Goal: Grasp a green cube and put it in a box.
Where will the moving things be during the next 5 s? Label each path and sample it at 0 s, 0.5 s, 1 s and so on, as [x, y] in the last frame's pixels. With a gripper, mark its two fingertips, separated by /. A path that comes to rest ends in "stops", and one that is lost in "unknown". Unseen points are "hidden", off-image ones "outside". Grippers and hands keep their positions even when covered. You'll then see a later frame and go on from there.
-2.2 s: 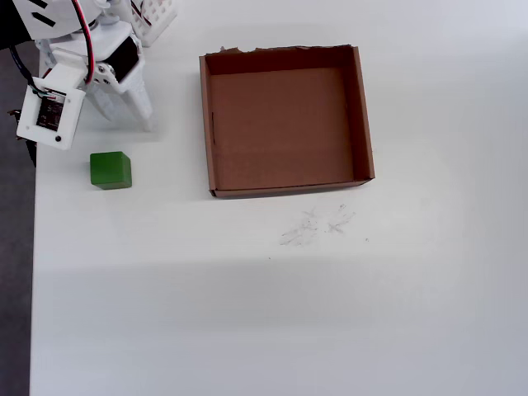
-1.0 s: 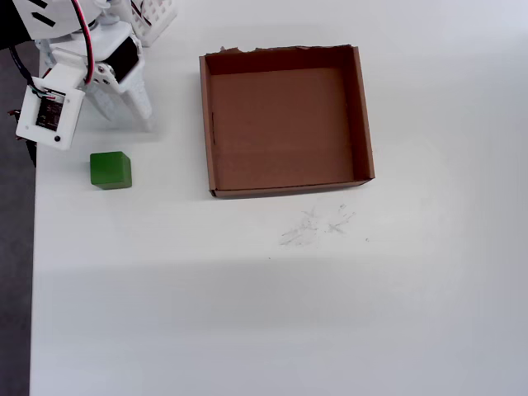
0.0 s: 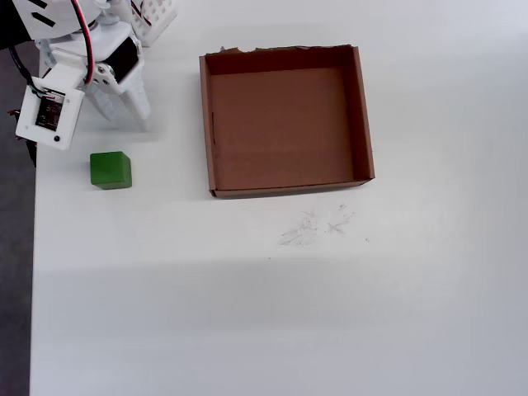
green cube: [111, 170] [111, 170] [111, 170] [111, 170] [111, 170] [111, 170] [108, 171] [106, 172] [119, 171] [188, 150] [269, 95]
gripper: [112, 120]/[123, 124] [115, 120]/[125, 123] [105, 123]/[124, 126] [77, 166]/[106, 164] [82, 203]/[111, 199] [88, 207]/[114, 202] [91, 205]/[109, 202] [94, 205]/[103, 203] [97, 205]/[107, 203] [180, 182]/[190, 181] [258, 124]/[267, 121]

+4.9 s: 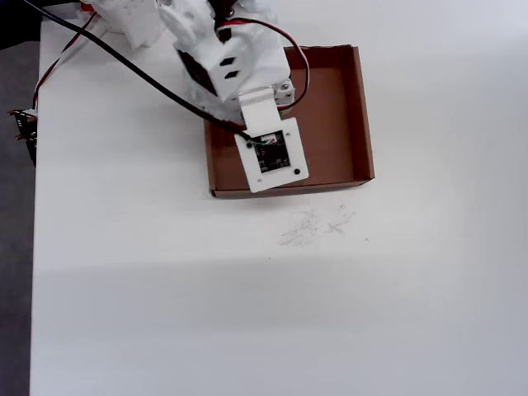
green cube: [269, 95] hidden [269, 108] stops
gripper: [248, 132]/[258, 129] [258, 116]/[272, 111] [217, 143]/[240, 140] [125, 126]/[136, 125] [120, 122]/[129, 121] stops

